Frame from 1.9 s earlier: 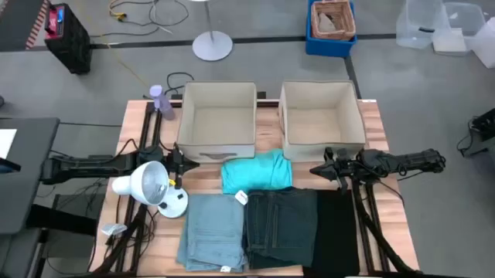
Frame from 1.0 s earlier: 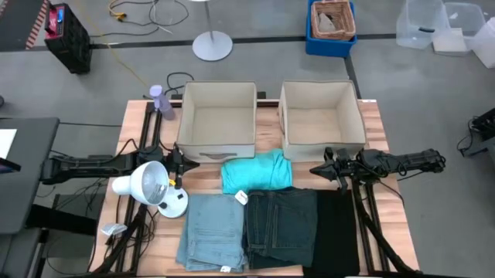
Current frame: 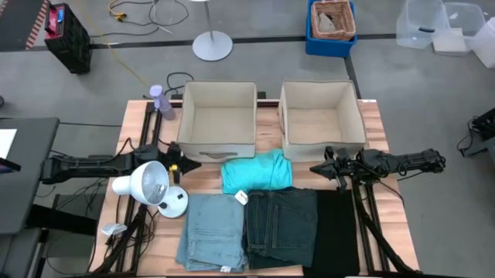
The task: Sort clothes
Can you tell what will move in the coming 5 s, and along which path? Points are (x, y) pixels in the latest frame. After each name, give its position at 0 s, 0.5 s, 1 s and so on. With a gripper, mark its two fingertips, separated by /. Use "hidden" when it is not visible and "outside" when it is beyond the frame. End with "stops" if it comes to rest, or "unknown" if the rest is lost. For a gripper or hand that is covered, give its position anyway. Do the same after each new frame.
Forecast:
robot's left gripper: (202, 163)/(202, 164) (200, 151)/(200, 151) (199, 172)/(199, 172) (199, 184)/(199, 184) (203, 179)/(204, 180) stops
robot's right gripper: (310, 168)/(310, 168) (325, 157)/(325, 157) (323, 190)/(323, 190) (309, 194)/(309, 194) (309, 200)/(308, 200) (320, 211)/(321, 202) (328, 212)/(331, 202) (326, 217)/(330, 208) (324, 215)/(327, 209) (328, 211)/(328, 210) (337, 203)/(337, 203)

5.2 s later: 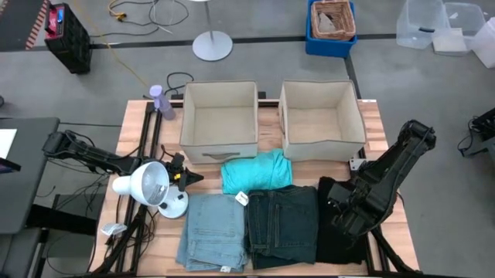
black garment: (340, 222) (335, 218) (329, 211) (314, 193) (277, 149) (252, 108) (228, 93) (221, 94) (221, 114) (222, 126) (222, 125)
robot's left gripper: (204, 178)/(204, 178) (204, 178)/(204, 178) (204, 178)/(204, 178) (204, 178)/(204, 178) (204, 178)/(204, 178) (204, 178)/(204, 178) (204, 177)/(205, 178) (204, 177)/(205, 178) (204, 177)/(205, 178) (206, 173)/(206, 174) (208, 163)/(208, 164)
robot's right gripper: (340, 200)/(340, 200) (343, 202)/(343, 202) (337, 201)/(337, 201) (324, 180)/(324, 180) (290, 135)/(290, 135) (262, 89)/(262, 89) (236, 69)/(236, 69) (223, 75)/(223, 75) (221, 78)/(227, 73) (240, 67)/(247, 58) (263, 70)/(268, 59)

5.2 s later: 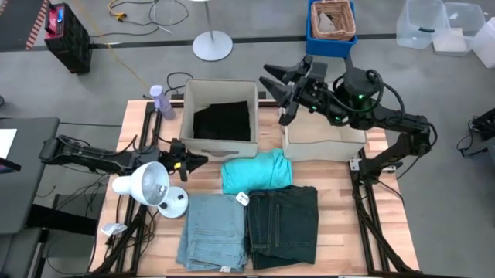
robot's left gripper: (208, 157)/(209, 158) (208, 151)/(208, 152) (205, 145)/(205, 147) (201, 128)/(201, 130) (200, 107)/(200, 109) (232, 94)/(232, 96) (263, 117)/(264, 119) (275, 149)/(275, 152) (274, 158)/(274, 161) (273, 175)/(272, 178) (267, 173)/(264, 181)
robot's right gripper: (260, 77)/(265, 66) (258, 84)/(262, 73) (258, 85)/(262, 74) (257, 89)/(261, 78) (256, 91)/(261, 80) (256, 96)/(260, 84) (256, 104)/(259, 92) stops

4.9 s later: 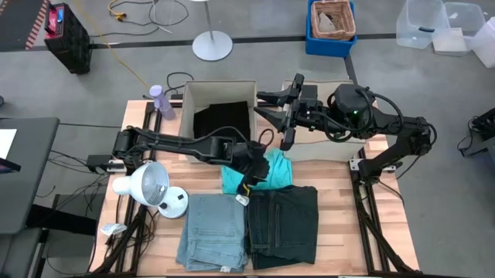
turquoise garment: (257, 172) (257, 172) (257, 172) (257, 172) (257, 172) (257, 172) (256, 171) (261, 169) (301, 169) (305, 120) (300, 97)
robot's left gripper: (268, 174)/(266, 181) (262, 173)/(258, 181) (259, 176)/(256, 184) (251, 175)/(248, 183) (244, 178)/(241, 188) (243, 181)/(242, 187) (244, 183)/(244, 183) (271, 175)/(271, 175) (296, 146)/(296, 146) (305, 95)/(305, 96) (308, 78)/(308, 79)
robot's right gripper: (255, 108)/(258, 95) (255, 108)/(258, 95) (255, 110)/(258, 97) (254, 110)/(258, 98) (254, 111)/(258, 99) (254, 111)/(257, 99) (254, 111)/(257, 99) (264, 109)/(267, 96) (308, 102)/(308, 87) (306, 112)/(305, 96) (303, 113)/(303, 97)

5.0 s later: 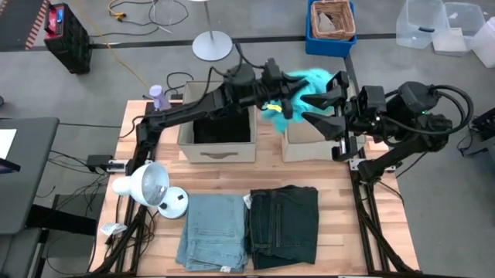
turquoise garment: (300, 97) (306, 107) (312, 117) (316, 124) stops
robot's left gripper: (308, 78)/(308, 79) (304, 93)/(305, 94) (302, 88)/(305, 94) (291, 81)/(296, 91) (259, 78)/(261, 85) (237, 108)/(238, 111) (238, 134)/(238, 134) (219, 152)/(219, 152) stops
robot's right gripper: (303, 113)/(303, 97) (299, 112)/(299, 97) (299, 112)/(299, 96) (297, 114)/(297, 99) (289, 141)/(290, 128) (281, 188)/(282, 176) (274, 213)/(272, 202) (282, 208)/(283, 197) (280, 203)/(282, 191) (279, 202)/(279, 189) (279, 208)/(280, 196)

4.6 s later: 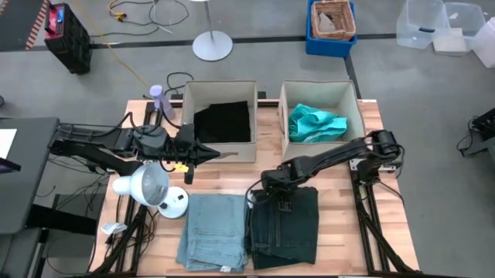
dark blue jeans: (282, 226) (282, 228) (283, 224) (285, 221) (287, 205) (281, 191) (270, 175) (246, 134) (234, 100) (223, 78) (219, 97)
robot's left gripper: (220, 154)/(220, 154) (220, 154)/(220, 154) (220, 153)/(220, 153) (220, 152)/(220, 152) (220, 152)/(220, 152) (220, 147)/(220, 147) (221, 144)/(221, 144) (218, 134)/(218, 135) (198, 122)/(195, 131) (188, 119)/(185, 128) (191, 121)/(188, 130)
robot's right gripper: (279, 203)/(280, 190) (279, 209)/(279, 197) (278, 204)/(278, 203) (282, 194)/(282, 194) (289, 185)/(289, 185) (294, 179)/(294, 179) (290, 162)/(290, 162) (267, 121)/(267, 120) (237, 81)/(237, 81) (234, 67)/(234, 66) (225, 92)/(225, 92)

